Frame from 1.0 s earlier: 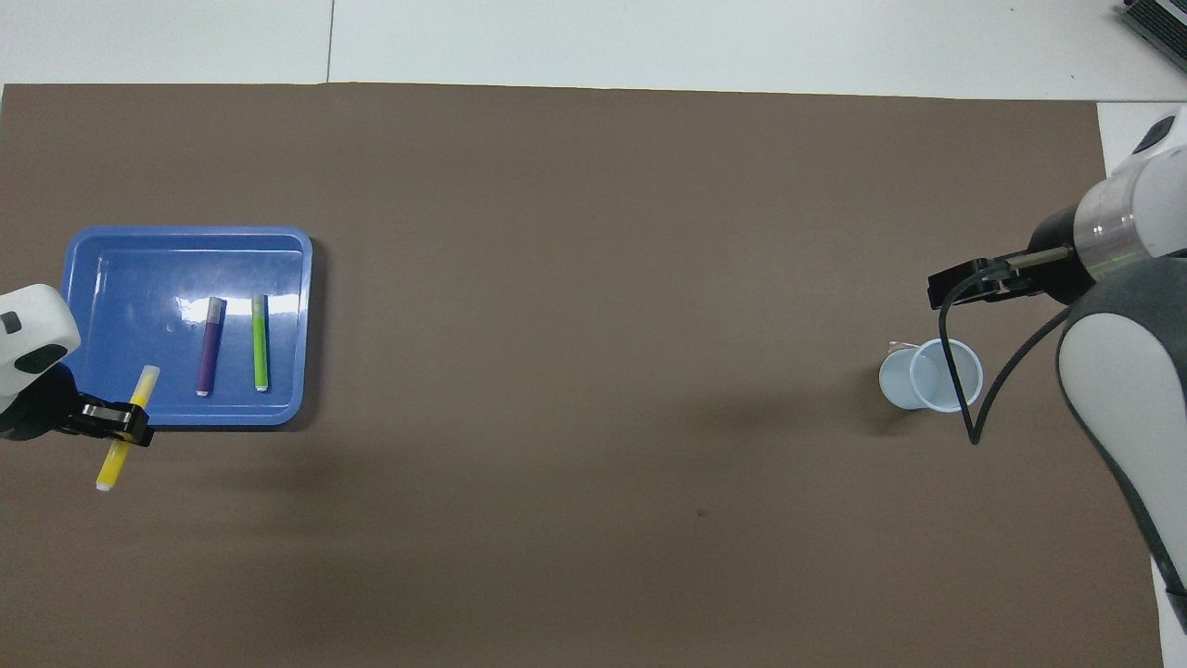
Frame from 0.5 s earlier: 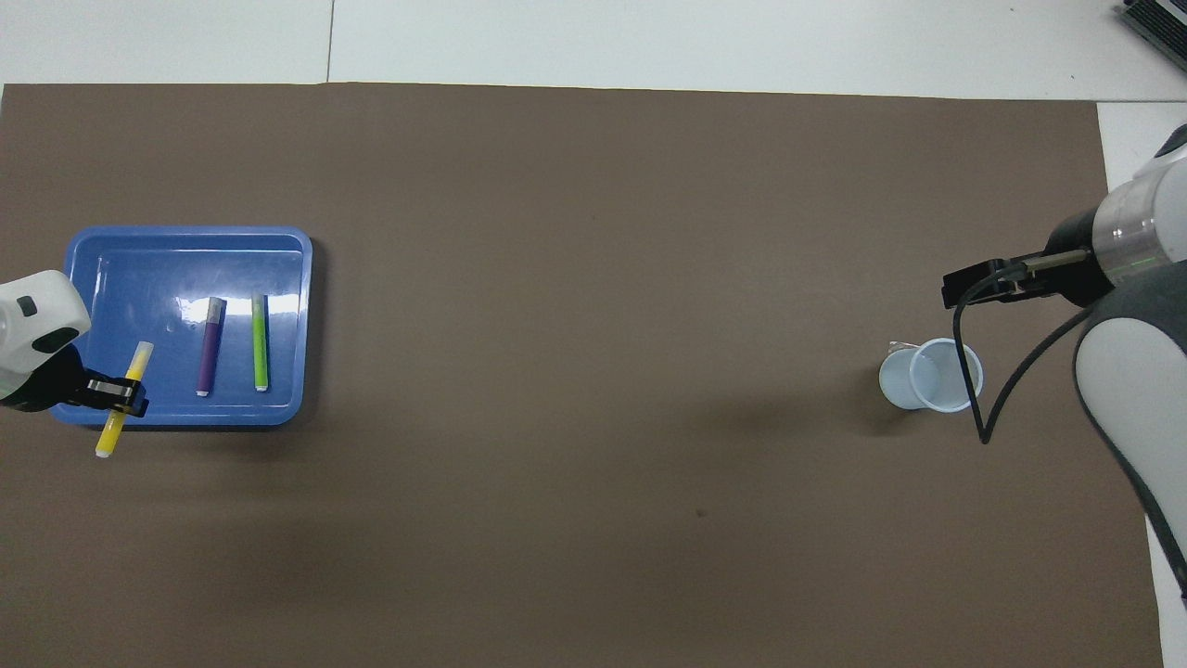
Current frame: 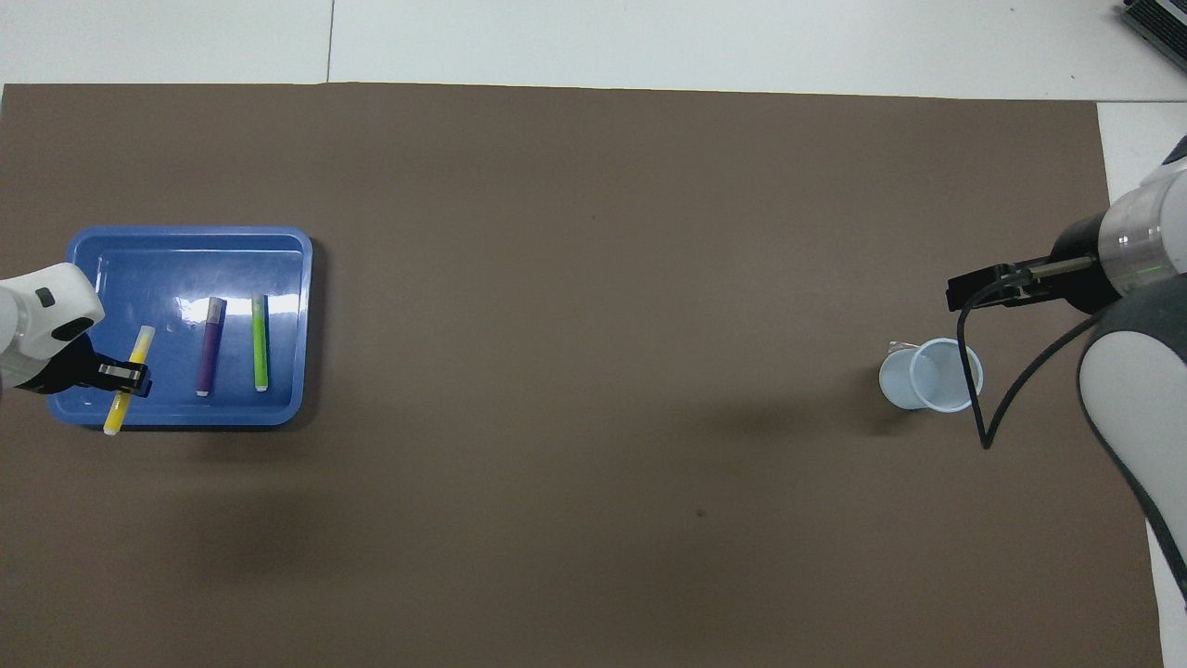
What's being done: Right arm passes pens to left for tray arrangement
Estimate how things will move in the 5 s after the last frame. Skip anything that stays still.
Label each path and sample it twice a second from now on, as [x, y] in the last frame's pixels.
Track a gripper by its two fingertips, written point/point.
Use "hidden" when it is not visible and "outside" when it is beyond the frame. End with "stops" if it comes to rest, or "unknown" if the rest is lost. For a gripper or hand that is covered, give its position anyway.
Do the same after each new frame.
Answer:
yellow pen: [128, 380] [141, 365] [153, 356] stops
robot's left gripper: [135, 384]/[120, 382] [147, 366]/[133, 365] [153, 351]/[140, 349] [166, 348]/[115, 343] [157, 333]/[88, 327] [158, 314]/[79, 310] [181, 303]/[93, 304] [161, 310]/[65, 314] [155, 312]/[57, 317] [138, 310]/[34, 318] [120, 313]/[13, 322]
robot's right gripper: [1044, 289]/[954, 299] [1058, 289]/[967, 298] [1060, 289]/[970, 298] [1081, 280]/[987, 289] stops

